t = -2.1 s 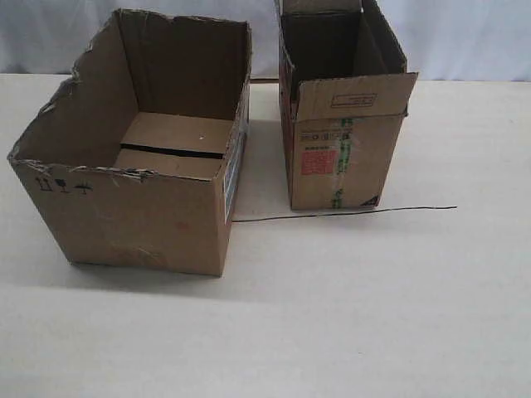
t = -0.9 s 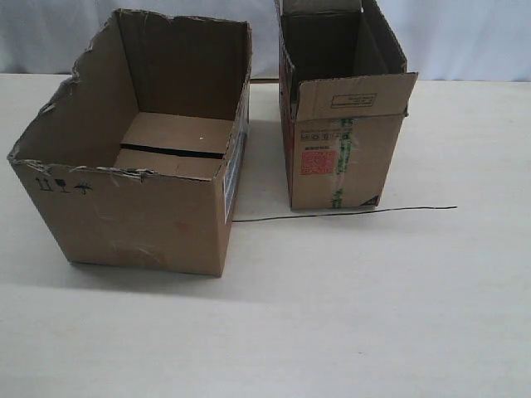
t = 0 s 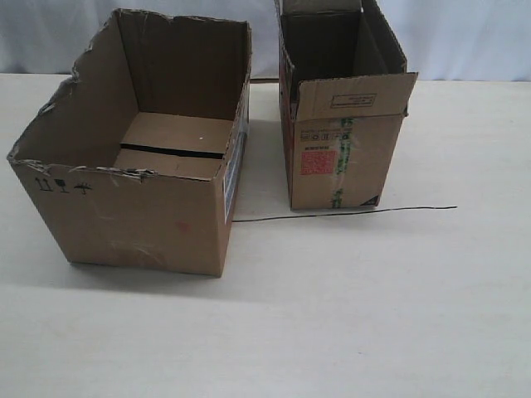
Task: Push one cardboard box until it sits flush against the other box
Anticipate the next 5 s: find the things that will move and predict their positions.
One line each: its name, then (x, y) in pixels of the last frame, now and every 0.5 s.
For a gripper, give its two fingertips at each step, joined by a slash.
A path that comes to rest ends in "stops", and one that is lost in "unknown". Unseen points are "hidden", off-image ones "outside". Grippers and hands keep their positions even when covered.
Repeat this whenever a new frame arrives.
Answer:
black robot gripper: outside outside outside outside (22, 233)/(15, 259) (1, 143)/(2, 149) outside outside outside (22, 259)/(23, 311) (82, 281)/(84, 331)

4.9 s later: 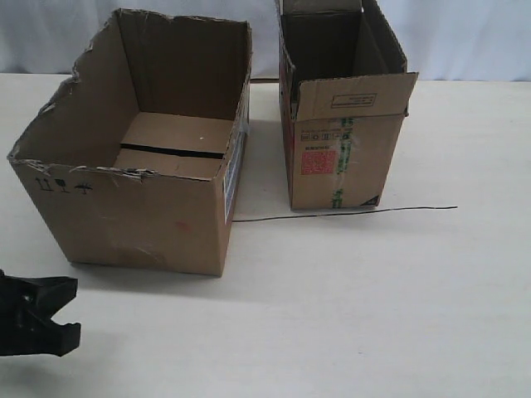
large torn cardboard box: (141, 148) (141, 148) (145, 143) (153, 134) (162, 123) (173, 111) (173, 111) (173, 111) (173, 111) (173, 111) (182, 111)
black robot gripper: (76, 286)/(79, 334) (103, 260)/(104, 317) (130, 219)/(136, 266) (144, 206)/(151, 252) (159, 183)/(169, 225) (173, 157)/(187, 195) (101, 136)/(109, 163) (29, 115)/(32, 131) outside (14, 74)/(15, 81) (49, 83)/(50, 90)

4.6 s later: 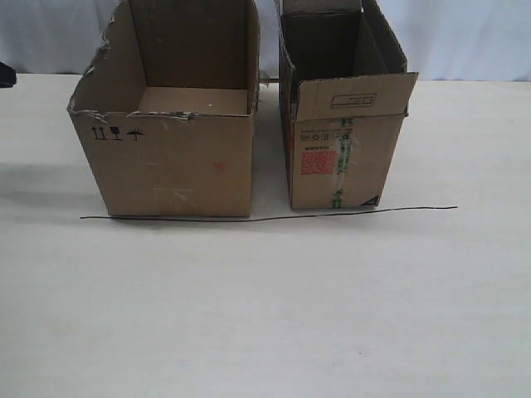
large torn cardboard box: (173, 111) (184, 111) (196, 111) (206, 110) (208, 110) (210, 110) (220, 110) stops
narrow cardboard box with green tape: (340, 102) (343, 102) (346, 102) (349, 102) (353, 102) (355, 102) (365, 101) stops
black robot gripper: (14, 74)/(15, 81) (58, 86)/(59, 92) (102, 97)/(103, 103) (139, 109)/(139, 114) (136, 121)/(136, 126) (114, 141)/(114, 146) (148, 139)/(148, 145) (114, 138)/(114, 144) outside outside outside

